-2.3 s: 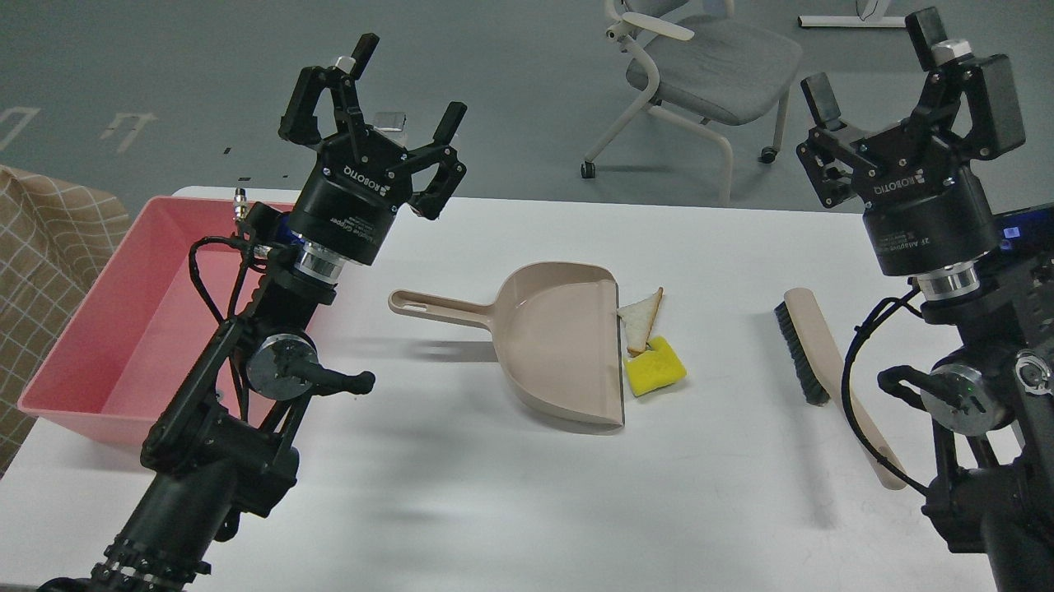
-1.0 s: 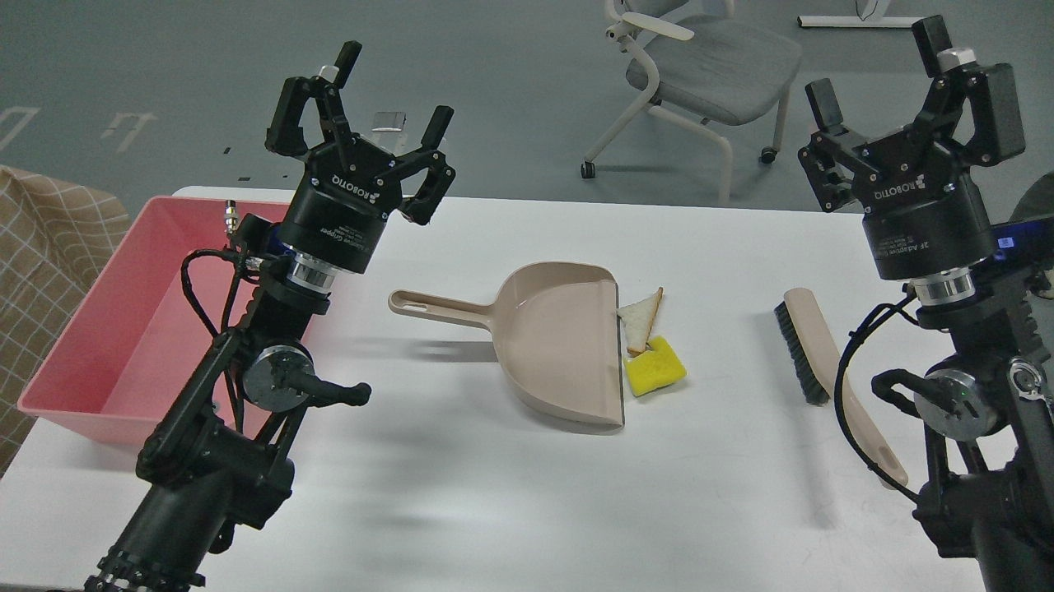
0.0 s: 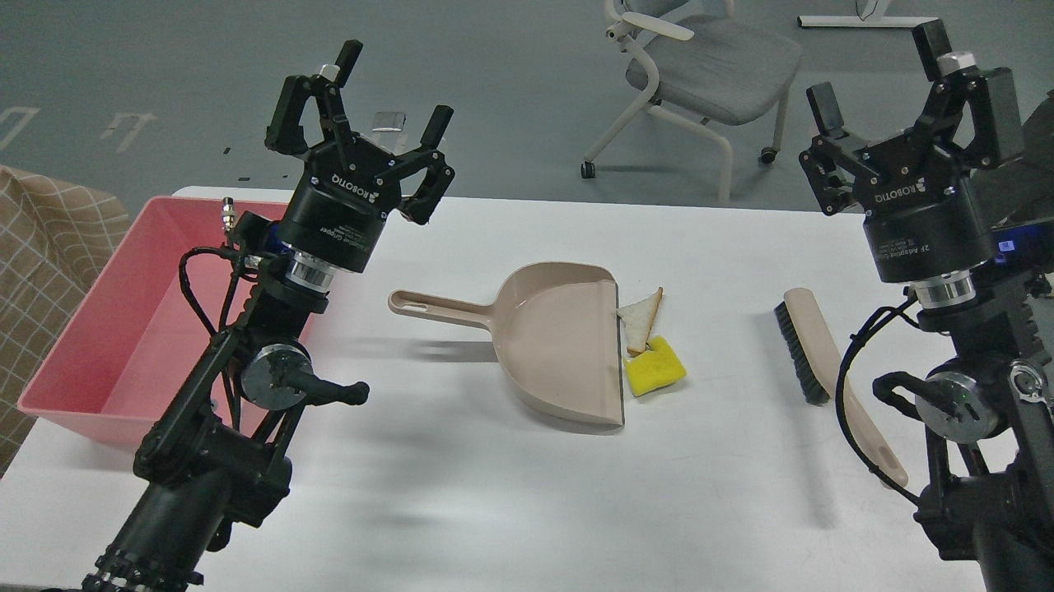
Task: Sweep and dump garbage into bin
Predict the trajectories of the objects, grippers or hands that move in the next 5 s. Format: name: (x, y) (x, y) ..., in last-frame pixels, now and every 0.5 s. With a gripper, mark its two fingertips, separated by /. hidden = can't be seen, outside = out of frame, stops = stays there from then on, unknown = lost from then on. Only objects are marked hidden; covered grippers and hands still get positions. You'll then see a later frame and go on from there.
robot's left gripper: (360, 42)/(445, 103) (399, 113)/(422, 170) (351, 251)/(368, 303) (415, 283)/(429, 334) (440, 308)/(433, 352) (437, 291)/(424, 334) (441, 284)/(424, 325) (446, 277)/(430, 310) (448, 279)/(436, 303) (463, 290)/(451, 311) (458, 289)/(447, 308)
robot's right gripper: (934, 23)/(827, 81) (946, 39)/(839, 94) (947, 48)/(844, 102) (943, 55)/(844, 108) (943, 60)/(845, 113) (960, 58)/(860, 111) (969, 58)/(868, 111) (977, 60)/(876, 112) stops

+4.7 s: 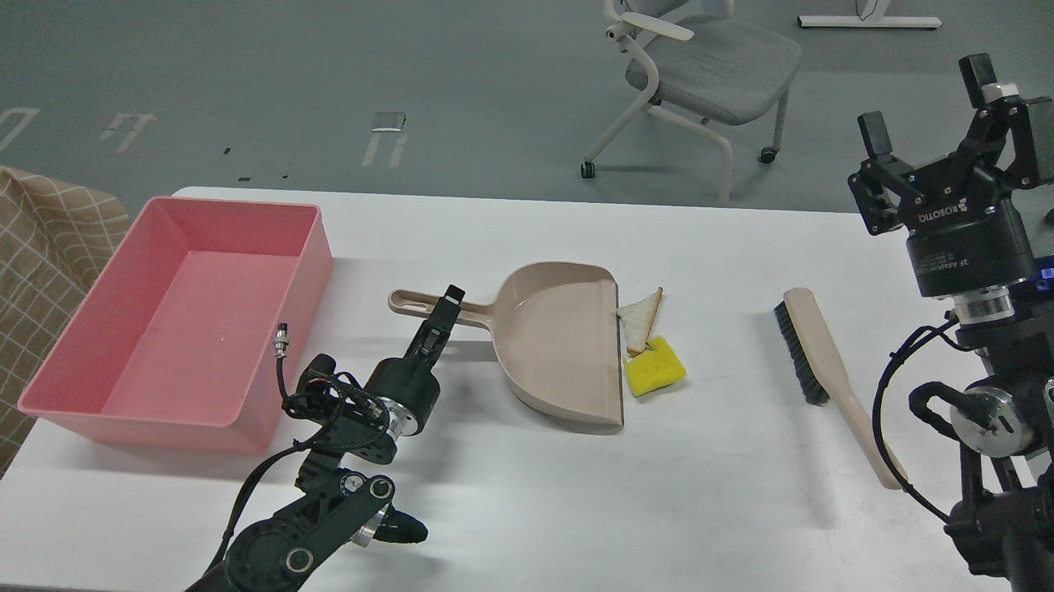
robot's left gripper: (461, 287)/(449, 309) (455, 287)/(444, 306) (450, 289)/(446, 296) (452, 290)/(449, 295) (452, 286)/(449, 292) (452, 283)/(449, 288) stops
robot's right gripper: (981, 56)/(879, 109) (982, 55)/(880, 109) (984, 57)/(882, 111) (988, 55)/(889, 110) (935, 123)/(938, 162) (877, 254)/(917, 269) (826, 386)/(881, 375) (834, 403)/(890, 392) (812, 403)/(867, 390) (808, 414)/(863, 401) (816, 416)/(859, 406)

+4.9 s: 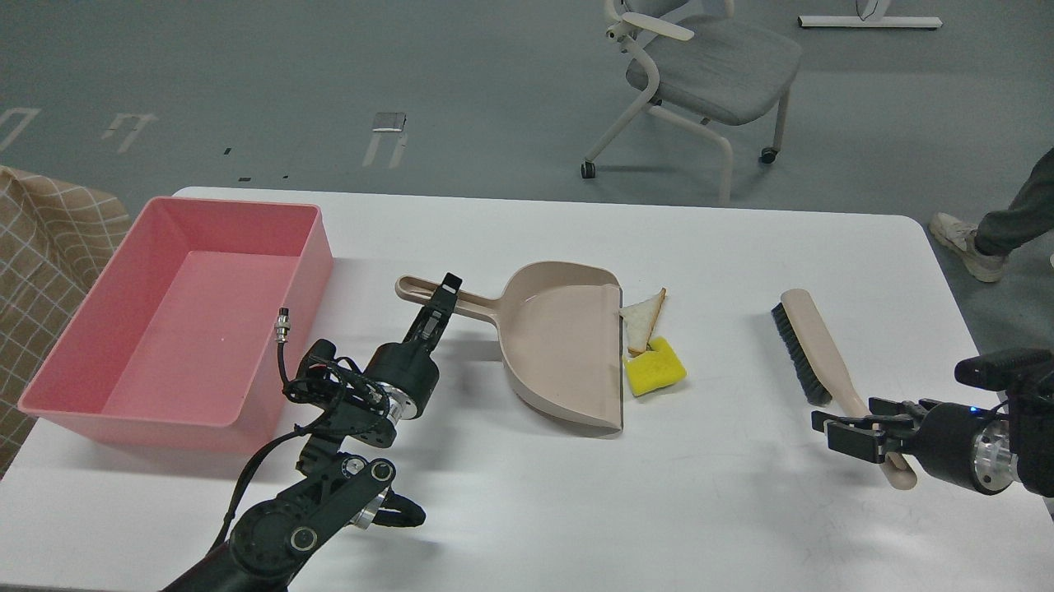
beige hand brush with black bristles: (832, 375) (832, 375) (825, 379) (814, 385) (809, 383) (760, 348) (747, 349) (724, 360) (682, 353) (603, 309) (671, 268)
triangular bread slice: (644, 319) (644, 319) (644, 319) (644, 319) (644, 319) (644, 319) (644, 319) (643, 320) (629, 321) (585, 315) (568, 310)
yellow sponge piece: (655, 367) (655, 367) (655, 367) (655, 367) (655, 367) (655, 367) (655, 367) (655, 367) (643, 367) (583, 367) (560, 368)
robot's right gripper: (813, 419)/(862, 408) (820, 415)/(858, 407) (812, 423)/(843, 416) (818, 416)/(826, 414) (814, 414)/(821, 412) (764, 383)/(771, 382) (745, 380)/(753, 379) (727, 392)/(736, 390) (673, 397)/(682, 396) (565, 358)/(574, 356) (658, 284)/(669, 284)

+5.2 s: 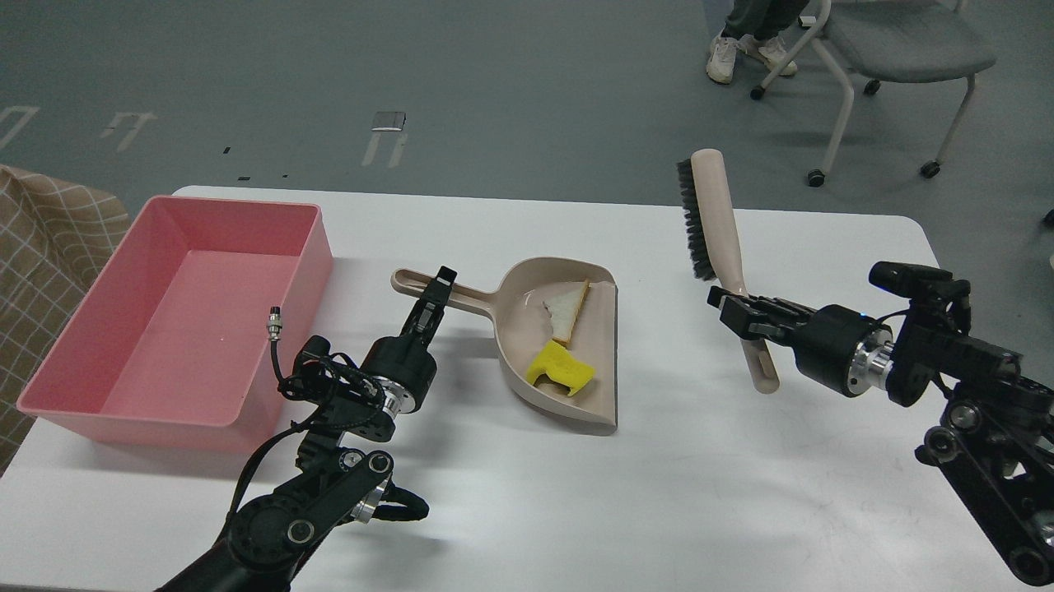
beige dustpan: (545, 332) (552, 293) (504, 258) (440, 216) (374, 202) (322, 208) (267, 215) (204, 214) (145, 218) (108, 241) (96, 246)
beige hand brush with black bristles: (723, 255) (767, 278) (769, 291) (768, 291) (764, 291) (759, 293) stops
triangular bread slice: (567, 309) (570, 270) (521, 234) (459, 192) (402, 177) (358, 185) (310, 194) (248, 195) (191, 201) (159, 228) (166, 246)
yellow sponge piece: (560, 368) (575, 324) (524, 287) (449, 248) (386, 238) (337, 249) (285, 262) (222, 263) (164, 269) (139, 293) (151, 317)
robot's left gripper: (453, 274)/(453, 274) (444, 256)/(444, 256) (388, 225)/(388, 225) (311, 179)/(311, 179) (241, 159)/(241, 159) (172, 168)/(172, 168) (122, 184)/(122, 184) (46, 184)/(46, 184) outside outside outside
robot's right gripper: (694, 291)/(705, 292) (752, 314)/(762, 316) (754, 328)/(764, 329) (753, 327)/(764, 329) (747, 328)/(759, 329) (743, 330)/(754, 332) stops

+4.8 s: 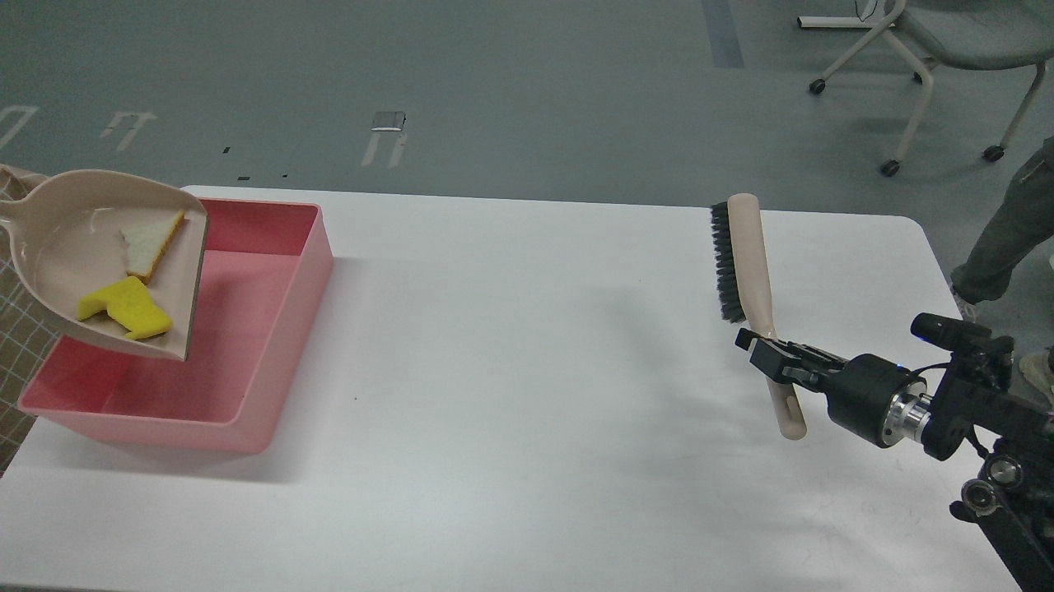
beige dustpan: (99, 255) (89, 226) (80, 170) (157, 143) (286, 197) (430, 262) (519, 292) (557, 308) (566, 319) (567, 335) (568, 343)
beige hand brush with black bristles: (753, 298) (754, 293) (754, 291) (756, 288) (765, 299) (783, 318) (783, 321) (807, 323) (823, 343) (813, 361) (809, 366)
triangular bread slice: (151, 245) (198, 249) (275, 287) (287, 293) hidden hidden (287, 293) stops
yellow sponge piece: (127, 307) (204, 339) (260, 330) (267, 327) (267, 327) (267, 327) hidden (267, 327) stops
robot's left gripper: outside outside outside outside (218, 139)/(218, 139) (341, 198)/(341, 198) (416, 201)/(416, 201) (477, 235)/(477, 235) (474, 245)/(474, 245) (482, 260)/(480, 263) (487, 244)/(463, 278)
robot's right gripper: (738, 335)/(750, 337) (738, 330)/(750, 332) (738, 331)/(750, 332) (740, 326)/(752, 328) (746, 333)/(759, 334) (780, 346)/(794, 349) (779, 347)/(790, 349) (803, 344)/(814, 347) (818, 365)/(829, 369) (806, 383)/(817, 388) (796, 385)/(827, 400)

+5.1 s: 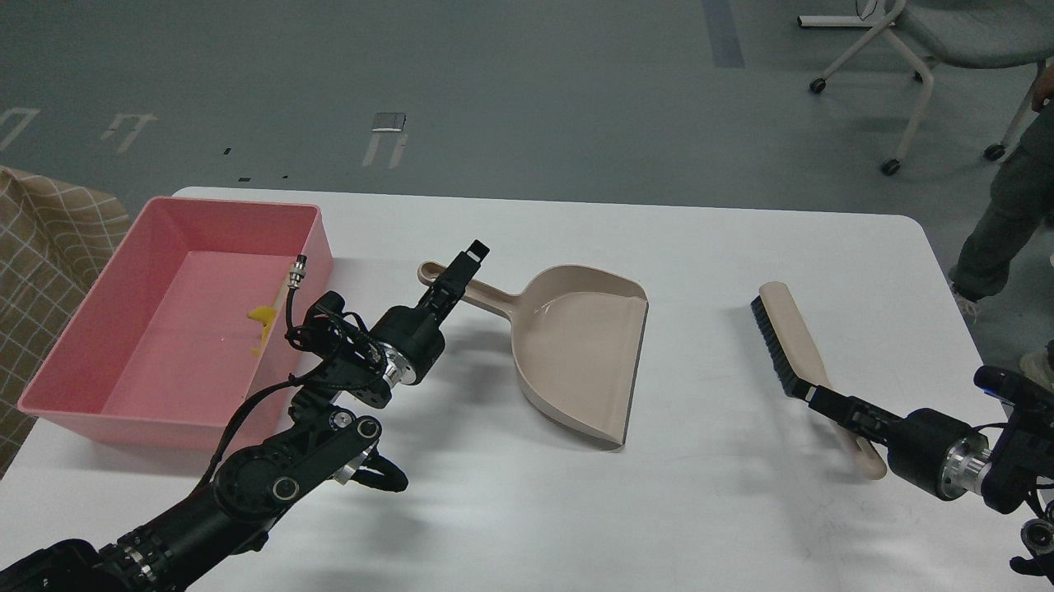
beige dustpan: (568, 344) (558, 346) (543, 343) stops
robot's left gripper: (487, 245)/(463, 278) (472, 240)/(448, 273) (455, 240)/(430, 272) (472, 255)/(444, 284) (466, 266)/(438, 294) (458, 278)/(430, 306) (443, 283)/(417, 311) (420, 302)/(395, 330) (399, 307)/(375, 334) (386, 269)/(367, 298) (389, 138)/(382, 176)
robot's right gripper: (795, 385)/(828, 400) (797, 380)/(831, 398) (797, 378)/(830, 397) (797, 375)/(831, 394) (800, 373)/(833, 392) (803, 375)/(837, 394) (807, 371)/(841, 391) (808, 362)/(842, 381) (815, 349)/(851, 369) (825, 297)/(863, 319) (890, 122)/(910, 160)

